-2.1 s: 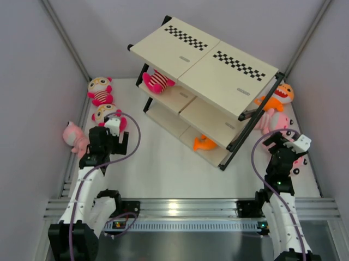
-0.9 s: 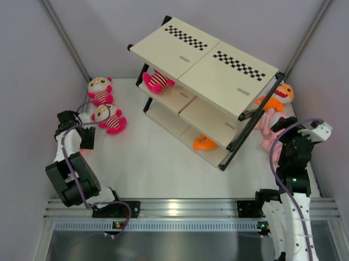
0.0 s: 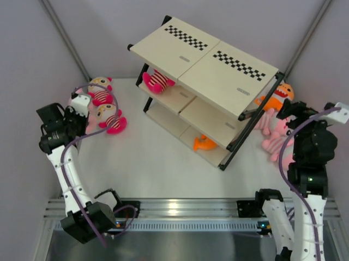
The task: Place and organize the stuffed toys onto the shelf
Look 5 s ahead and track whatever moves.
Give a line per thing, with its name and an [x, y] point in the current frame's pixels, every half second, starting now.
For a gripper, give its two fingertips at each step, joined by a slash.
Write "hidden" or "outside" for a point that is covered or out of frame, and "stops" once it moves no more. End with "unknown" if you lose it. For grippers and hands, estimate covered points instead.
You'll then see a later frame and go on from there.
light pink striped plush: [83, 111] [118, 113] [123, 113] [123, 114] [125, 119] [125, 125] [123, 114] [130, 56] [172, 22] [175, 31] [176, 36]
robot's left gripper: [87, 123]/[87, 123] [115, 128]/[115, 128] [121, 128]/[121, 128] [123, 129]/[123, 129] [124, 131]/[124, 131] [126, 132]/[126, 132] [118, 125]/[129, 134] [85, 110]/[108, 111] [89, 116]/[110, 115] [89, 117]/[110, 117] [91, 118]/[112, 118]
robot's right gripper: [287, 98]/[308, 106] [256, 72]/[273, 46] [152, 96]/[157, 79] [131, 136]/[131, 122] [124, 131]/[127, 116] [130, 142]/[132, 127] [129, 128]/[129, 128] [134, 54]/[135, 54] [163, 37]/[163, 37] [161, 42]/[171, 43] [162, 51]/[185, 44]

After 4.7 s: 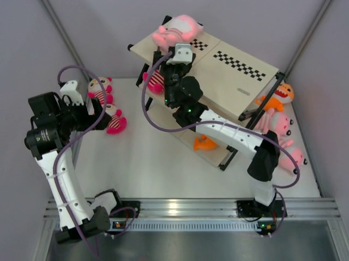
light pink striped plush: [177, 33] [176, 38] [176, 41] [177, 40] stops
light pink striped plush: [274, 123] [274, 123] [274, 123] [274, 123] [274, 123] [274, 123] [274, 123] [273, 124] [282, 109] [289, 30] [247, 44]
robot's left gripper: [90, 118]/[110, 118] [91, 118]/[112, 118] [92, 119]/[112, 119] [92, 119]/[112, 120] [95, 123]/[115, 124] [96, 123]/[116, 124] [97, 123]/[116, 124] [98, 123]/[116, 124] [98, 123]/[116, 124] [99, 124]/[117, 125] [99, 126]/[117, 127]
robot's right gripper: [158, 48]/[178, 48] [164, 50]/[186, 39] [170, 54]/[179, 47] [165, 56]/[176, 49] [232, 36]/[260, 29] [326, 60]/outside [292, 106]/[304, 115] [279, 118]/[288, 124] [285, 118]/[285, 118] [322, 22]/[322, 22] [248, 43]/[248, 43]

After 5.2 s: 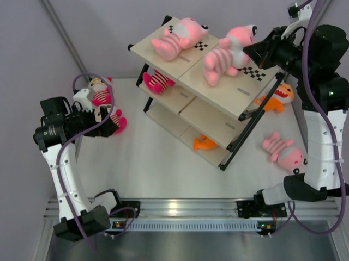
light pink striped plush: [230, 54] [223, 56] [207, 54] [201, 48] stops
light pink striped plush: [285, 153] [285, 153] [285, 153] [285, 153] [285, 153] [285, 153] [285, 153] [288, 137] [305, 60] [266, 57] [234, 72]
robot's left gripper: [99, 126]/[117, 127] [99, 126]/[117, 128] [99, 126]/[117, 128] [99, 127]/[118, 129] [100, 129]/[118, 131] [100, 129]/[118, 133] [99, 130]/[117, 134] [96, 130]/[115, 135] [99, 139]/[117, 143] [96, 138]/[115, 140] [96, 137]/[115, 139]
robot's right gripper: [244, 48]/[244, 48] [234, 53]/[240, 52] [226, 53]/[241, 51] [215, 45]/[226, 43] [265, 46]/[292, 48] [297, 138]/[312, 155] [288, 146]/[298, 161] [296, 143]/[296, 143] [342, 51]/[342, 51] [280, 51]/[280, 51] [246, 66]/[246, 66]

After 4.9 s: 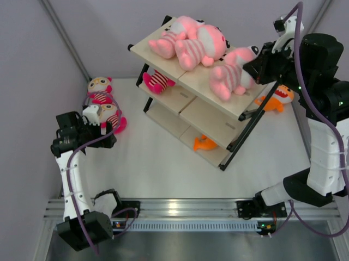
magenta panda plush with glasses: [109, 118] [109, 118] [109, 118] [109, 118] [109, 118] [109, 118] [108, 118] [122, 116] [138, 118] [152, 118] [175, 102]
robot's left gripper: [96, 137]/[115, 139] [98, 139]/[116, 141] [97, 140]/[116, 141] [93, 141]/[113, 142] [86, 124]/[105, 125] [112, 126]/[123, 132] [115, 122]/[123, 130] [120, 123]/[120, 124] [131, 142]/[131, 142] [138, 129]/[138, 129] [159, 107]/[159, 108]
robot's right gripper: [245, 65]/[245, 65] [238, 69]/[260, 62] [260, 71]/[288, 61] [279, 73]/[308, 77] [291, 83]/[321, 87] [278, 85]/[307, 87] [275, 86]/[305, 87] [277, 87]/[307, 87] [275, 88]/[304, 88] [277, 90]/[307, 89] [280, 90]/[311, 91]

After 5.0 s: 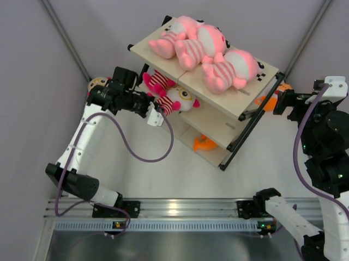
light pink striped plush: [176, 36] [176, 36] [175, 36] [160, 42] [155, 44] [159, 41] stops
light pink striped plush: [202, 47] [202, 47] [201, 47] [184, 55] [179, 57] [183, 54] stops
light pink striped plush: [232, 71] [232, 71] [230, 71] [211, 81] [205, 83] [210, 79] stops
magenta panda plush with glasses: [177, 101] [188, 95] [192, 95] [178, 104] [174, 106] [178, 104] stops
magenta panda plush with glasses: [100, 91] [100, 91] [100, 91] [100, 91] [100, 91] [100, 91] [100, 91] [100, 91] [100, 91] [104, 91] [108, 104]
magenta panda plush with glasses: [164, 75] [164, 75] [163, 75] [150, 81] [146, 82] [150, 80] stops
beige three-tier shelf: [204, 92] [204, 92] [203, 93] [190, 99] [186, 101] [190, 98] stops
orange shark plush: [210, 138] [210, 138] [209, 139] [196, 147] [193, 148] [197, 145] stops
robot's left gripper: [161, 107]/[161, 107] [181, 106]/[180, 108] [184, 97]/[179, 116] [159, 105]/[164, 127] [158, 110]/[163, 131] [144, 103]/[154, 126] [102, 108]/[121, 121] [81, 104]/[100, 109] [86, 98]/[103, 98] [94, 103]/[108, 100] [105, 108]/[106, 108]
robot's right gripper: [280, 90]/[311, 91] [285, 94]/[317, 95] [287, 95]/[319, 96] [287, 99]/[320, 99] [268, 98]/[297, 94] [252, 93]/[277, 89] [256, 99]/[282, 94] [259, 107]/[285, 99] [260, 111]/[287, 102] [258, 105]/[285, 97] [260, 106]/[288, 97]

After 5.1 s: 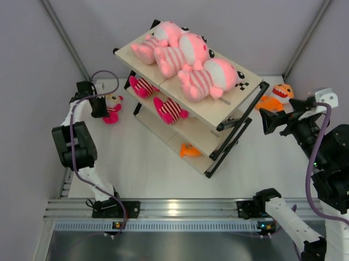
magenta panda plush with glasses: [110, 107] [125, 118] [146, 134] [166, 141] [175, 145] [185, 134] [195, 127] [200, 126] [203, 130] stops
robot's left gripper: [107, 116]/[108, 115] [115, 132]/[116, 133] [137, 150]/[137, 151] [145, 147]/[145, 148] [155, 150]/[155, 151] [168, 143]/[168, 145] [180, 141]/[181, 142] [183, 133]/[186, 136] [180, 126]/[188, 137] [164, 120]/[171, 140] [115, 121]/[132, 132]
robot's right gripper: [261, 106]/[289, 98] [260, 112]/[286, 101] [256, 112]/[281, 98] [256, 111]/[281, 99] [263, 106]/[288, 97] [267, 102]/[292, 97] [268, 102]/[293, 97] [268, 101]/[293, 97] [268, 102]/[294, 97] [262, 100]/[287, 90] [234, 77]/[247, 63]

